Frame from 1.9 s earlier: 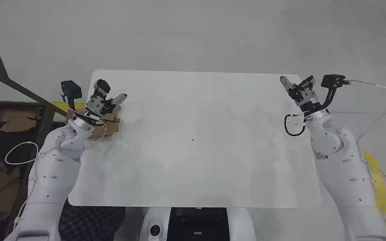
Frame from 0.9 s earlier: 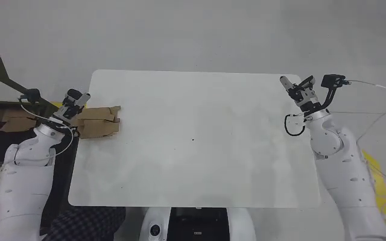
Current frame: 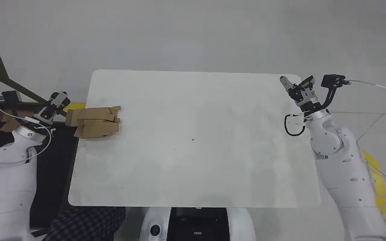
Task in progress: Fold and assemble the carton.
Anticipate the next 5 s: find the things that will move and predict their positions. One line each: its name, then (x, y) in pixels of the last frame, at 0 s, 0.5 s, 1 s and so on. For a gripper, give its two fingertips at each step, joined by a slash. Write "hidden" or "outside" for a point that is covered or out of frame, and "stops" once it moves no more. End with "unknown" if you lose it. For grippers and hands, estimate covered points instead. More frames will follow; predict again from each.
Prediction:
brown cardboard carton: (95, 122) (95, 122) (95, 122) (95, 122) (95, 122) (100, 118) (101, 111) (120, 102) (147, 106) (173, 110) (194, 113)
robot's left gripper: (63, 95)/(64, 93) (46, 108)/(42, 97) (44, 123)/(45, 106) (58, 125)/(62, 108) (69, 121)/(73, 109) (75, 113)/(76, 112) (73, 97)/(73, 97) (94, 83)/(94, 83) (130, 72)/(130, 72) (170, 77)/(170, 77) (177, 84)/(177, 84)

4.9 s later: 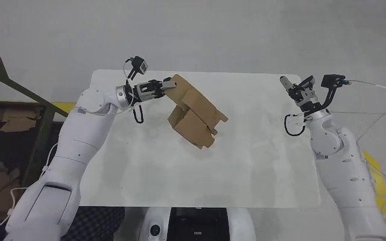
robot's right gripper: (281, 78)/(304, 77) (281, 78)/(304, 77) (281, 78)/(304, 77) (263, 91)/(284, 83) (241, 107)/(247, 102) (227, 128)/(225, 127) (227, 131)/(222, 129) (217, 140)/(210, 137) (221, 145)/(208, 142) (220, 149)/(210, 145) (230, 125)/(224, 127)

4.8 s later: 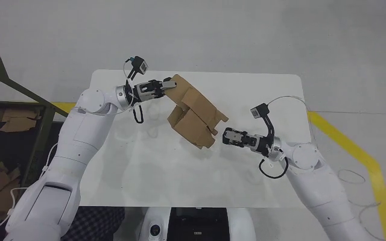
brown cardboard carton: (194, 113) (194, 112) (193, 111) (193, 112) (197, 109) (205, 102) (204, 95) (206, 94) (200, 92) (198, 91) (196, 89)
robot's left gripper: (177, 84)/(177, 84) (177, 84)/(177, 84) (177, 84)/(177, 84) (177, 84)/(177, 84) (177, 85)/(177, 83) (174, 91)/(170, 78) (174, 91)/(170, 78) (175, 93)/(173, 80) (182, 100)/(182, 88) (185, 101)/(186, 90) (191, 97)/(191, 95)
robot's right gripper: (227, 134)/(221, 134) (225, 118)/(217, 122) (216, 116)/(207, 120) (211, 117)/(211, 117) (213, 116)/(213, 116) (225, 106)/(225, 106) (219, 103)/(219, 104) (220, 103)/(220, 103) (214, 102)/(214, 102) (212, 100)/(212, 100) (210, 100)/(210, 100)

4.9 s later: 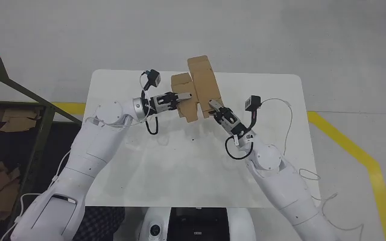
brown cardboard carton: (197, 90) (192, 84) (189, 102) (193, 121) (196, 133) (198, 128) (204, 113) (206, 106) (205, 105) (203, 103) (197, 113)
robot's left gripper: (191, 98)/(191, 94) (185, 92)/(185, 92) (180, 107)/(180, 107) (184, 129)/(184, 129) (186, 135)/(186, 135) (182, 128)/(180, 123) (177, 105)/(174, 90) (183, 110)/(183, 96) (185, 105)/(187, 95) (186, 97)/(186, 96) (180, 105)/(180, 104)
robot's right gripper: (210, 100)/(210, 101) (219, 101)/(213, 110) (230, 101)/(220, 115) (224, 112)/(215, 123) (211, 122)/(207, 128) (209, 122)/(209, 122) (221, 106)/(221, 106) (218, 106)/(218, 106) (217, 105)/(217, 105) (217, 103)/(215, 106) (239, 101)/(230, 110)

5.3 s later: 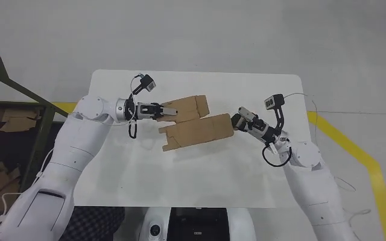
brown cardboard carton: (192, 123) (194, 129) (195, 130) (196, 130) (198, 127) (199, 125) stops
robot's left gripper: (178, 112)/(178, 112) (181, 118)/(181, 118) (182, 119)/(182, 119) (183, 119)/(183, 119) (178, 117)/(174, 110) (175, 116)/(167, 107) (176, 113)/(166, 105) (178, 112)/(171, 105) (178, 111)/(173, 105) (180, 110)/(180, 107) (180, 110)/(181, 109)
robot's right gripper: (241, 109)/(229, 118) (225, 128)/(219, 132) (217, 133)/(214, 135) (213, 137)/(213, 137) (216, 133)/(216, 133) stops

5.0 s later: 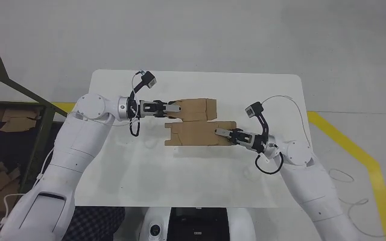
brown cardboard carton: (198, 123) (198, 122) (193, 119) (192, 123) (194, 130) (197, 132) (200, 134) (200, 135) (201, 135) stops
robot's left gripper: (180, 110)/(181, 109) (181, 110)/(181, 110) (180, 108)/(180, 108) (183, 115)/(183, 115) (186, 122)/(186, 122) (188, 123)/(188, 123) (188, 124)/(188, 124) (189, 126)/(189, 126) (188, 126)/(188, 126) (185, 125)/(177, 119) (188, 124)/(183, 121)
robot's right gripper: (215, 131)/(215, 131) (214, 131)/(214, 131) (231, 121)/(226, 125) (239, 127)/(228, 126) (224, 130)/(213, 129) (217, 132)/(207, 131) (208, 130)/(202, 131) (204, 130)/(202, 130) (203, 130)/(203, 130) (201, 129)/(201, 129) (199, 128)/(199, 128)

